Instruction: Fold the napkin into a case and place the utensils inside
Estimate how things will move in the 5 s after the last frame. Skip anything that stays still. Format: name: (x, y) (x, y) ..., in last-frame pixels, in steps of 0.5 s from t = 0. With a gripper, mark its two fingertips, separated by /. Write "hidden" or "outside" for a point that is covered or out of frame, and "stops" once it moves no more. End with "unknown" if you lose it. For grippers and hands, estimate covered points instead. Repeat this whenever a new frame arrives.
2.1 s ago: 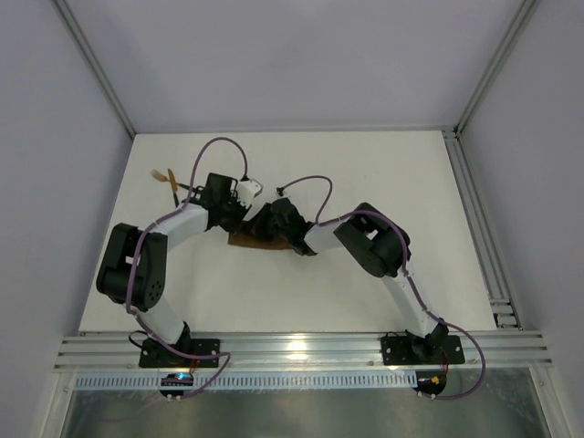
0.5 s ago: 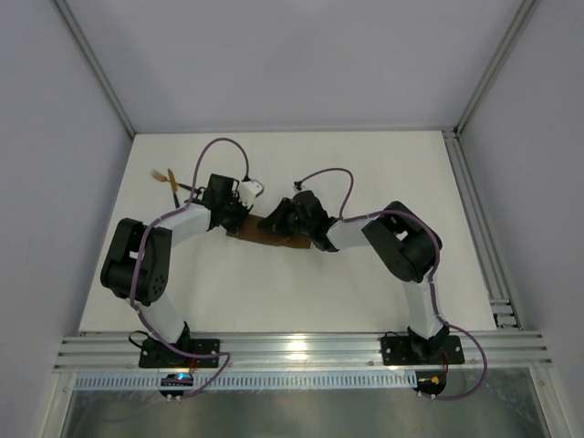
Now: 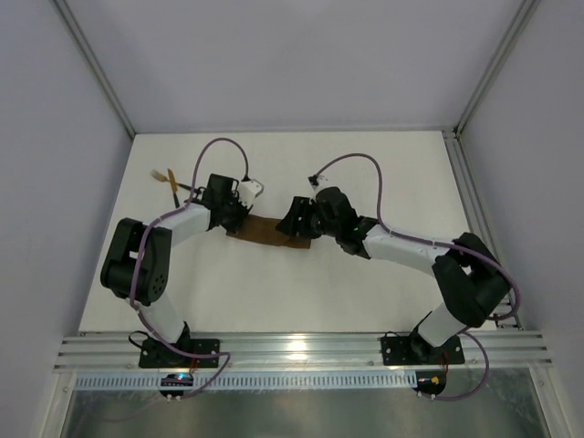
brown napkin: (269, 232) (270, 230) (271, 227) (271, 225) (271, 224) (271, 224) (271, 224) (270, 224) (269, 222) stops
robot's left gripper: (241, 225)/(241, 225) (241, 225)/(241, 225) (241, 225)/(241, 225) (240, 224)/(240, 224) (240, 224)/(240, 224) (240, 224)/(240, 224) (236, 225)/(240, 228) (228, 216)/(237, 224) (258, 232)/(263, 247) (263, 224)/(266, 235) (268, 232)/(268, 232)
robot's right gripper: (278, 228)/(292, 228) (304, 236)/(319, 236) (309, 223)/(309, 223) (307, 218)/(311, 220) (285, 209)/(288, 209) (294, 219)/(294, 219) stops

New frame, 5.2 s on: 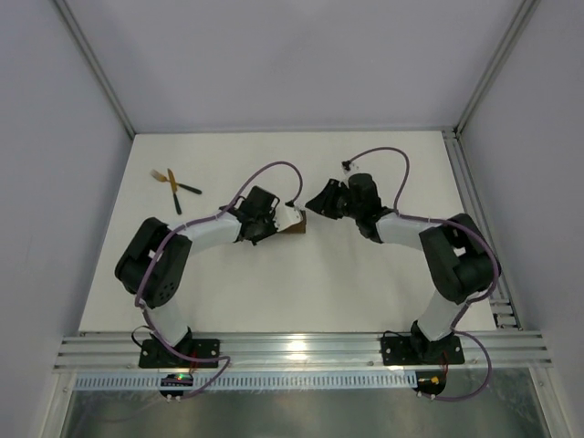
brown napkin: (264, 223) (263, 235) (260, 247) (258, 254) (258, 255) (260, 257) (263, 260) (265, 263) (265, 276) (273, 271) (276, 245)
robot's left gripper: (262, 233)/(262, 233) (259, 243)/(259, 243) (258, 257)/(258, 257) (258, 262)/(258, 262) (257, 264)/(257, 264) (250, 245)/(255, 260) (238, 245)/(243, 268) (240, 253)/(240, 253) (233, 279)/(233, 282) (240, 256)/(241, 267) (243, 247)/(244, 249)
robot's right gripper: (306, 206)/(310, 207) (308, 236)/(317, 224) (292, 269)/(292, 245) (286, 267)/(285, 248) (285, 264)/(285, 263) (285, 271)/(285, 270) (285, 271)/(286, 270) (283, 270)/(284, 269) (288, 279)/(288, 279) (296, 277)/(297, 275) (298, 246)/(299, 245)

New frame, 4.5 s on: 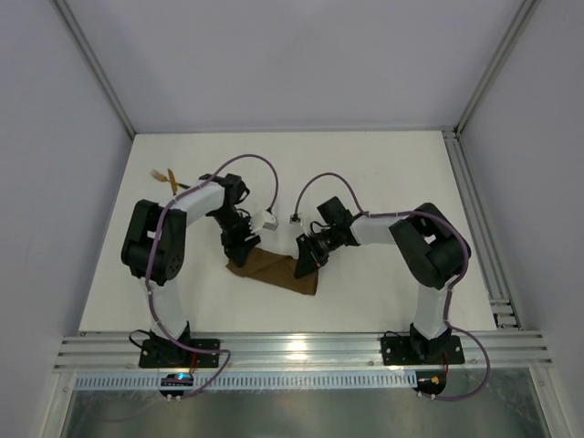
brown napkin: (274, 270) (276, 243) (283, 225) (289, 207) stops
robot's left gripper: (240, 255)/(242, 266) (244, 245)/(245, 247) (254, 221)/(255, 221) (259, 220)/(261, 221) (237, 210)/(257, 217) (247, 222)/(254, 226) (247, 221)/(254, 225) (209, 177)/(235, 184) (159, 183)/(186, 182) (163, 193)/(185, 190) (179, 188)/(200, 186)
robot's right gripper: (296, 276)/(298, 274) (298, 243)/(299, 242) (310, 202)/(321, 199) (329, 194)/(341, 192) (333, 187)/(345, 185) (316, 191)/(316, 191) (319, 200)/(319, 200) (317, 174)/(324, 174) (313, 180)/(321, 178) (317, 191)/(325, 189) (318, 200)/(327, 198)

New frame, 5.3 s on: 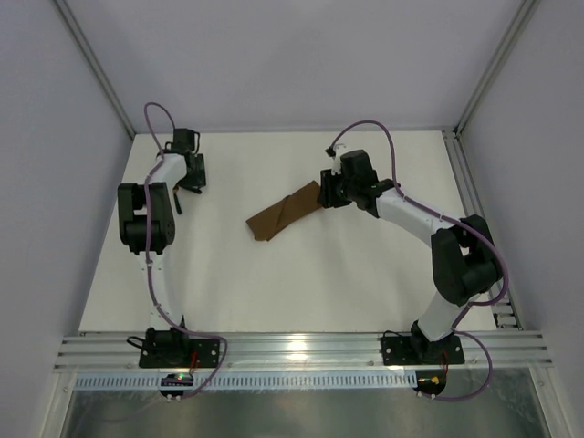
gold fork with dark handle: (176, 183) (175, 184) (175, 188) (175, 186) (178, 186) (209, 187) (241, 189) (267, 190) (280, 189) (293, 188) (300, 189)
gold knife with dark handle: (174, 192) (174, 192) (173, 194) (172, 193) (175, 187) hidden hidden hidden hidden hidden (175, 206)
robot's left gripper: (180, 189)/(198, 187) (183, 189)/(194, 189) (180, 205)/(193, 206) (177, 197)/(191, 198) (177, 202)/(179, 202) (177, 217)/(179, 217) (193, 212)/(196, 213) (255, 207)/(256, 209) (276, 212)/(277, 214) (281, 202)/(282, 204) (281, 201)/(283, 203)
robot's right gripper: (319, 201)/(327, 199) (320, 205)/(329, 203) (321, 204)/(329, 201) (323, 204)/(332, 202) (325, 204)/(333, 202) (325, 202)/(334, 199) (326, 201)/(335, 198) (298, 189)/(307, 181) (297, 190)/(306, 186) (299, 189)/(307, 191) (303, 194)/(311, 199)

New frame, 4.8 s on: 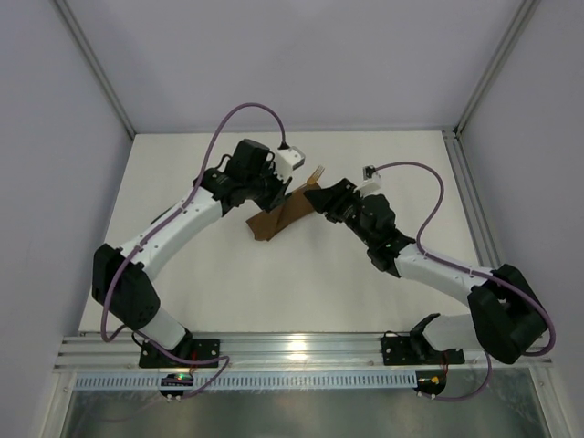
gold fork with dark handle: (300, 188) (300, 190) (301, 193) (307, 195) (307, 195) (307, 198) stops
robot's left gripper: (281, 200)/(283, 202) (284, 205)/(286, 207) (284, 208)/(285, 209) (264, 196)/(272, 203) (250, 221)/(257, 226) (252, 219)/(259, 224) (253, 219)/(260, 224) (253, 219)/(259, 224) (252, 215)/(262, 223) (250, 219)/(260, 226) (249, 227)/(259, 233)
robot's right gripper: (306, 192)/(314, 196) (294, 188)/(301, 193) (291, 191)/(291, 191) (306, 191)/(306, 191) (305, 188)/(305, 188) (302, 191)/(302, 192) (295, 193)/(300, 199) (296, 196)/(308, 207) (291, 196)/(306, 194) (321, 177)/(321, 167) (310, 205)/(306, 195)

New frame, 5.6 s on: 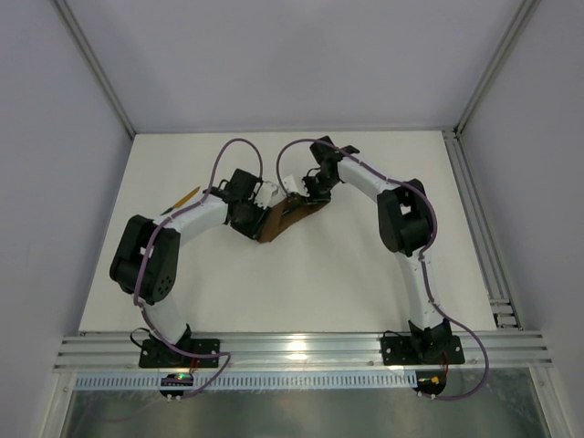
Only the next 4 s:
gold fork with dark handle: (307, 202) (307, 199) (305, 200) (293, 205) (282, 209) (279, 212) stops
robot's left gripper: (250, 232)/(259, 237) (249, 233)/(258, 238) (249, 233)/(257, 238) (246, 230)/(256, 236) (248, 229)/(258, 235) (246, 230)/(257, 236) (242, 222)/(254, 229) (170, 184)/(193, 190) (161, 201)/(178, 211)
robot's right gripper: (309, 207)/(307, 201) (308, 205)/(307, 203) (308, 202)/(308, 201) (297, 200)/(297, 199) (292, 200)/(292, 199) (295, 207)/(287, 196) (296, 201)/(287, 187) (299, 185)/(292, 168) (302, 198)/(298, 180)

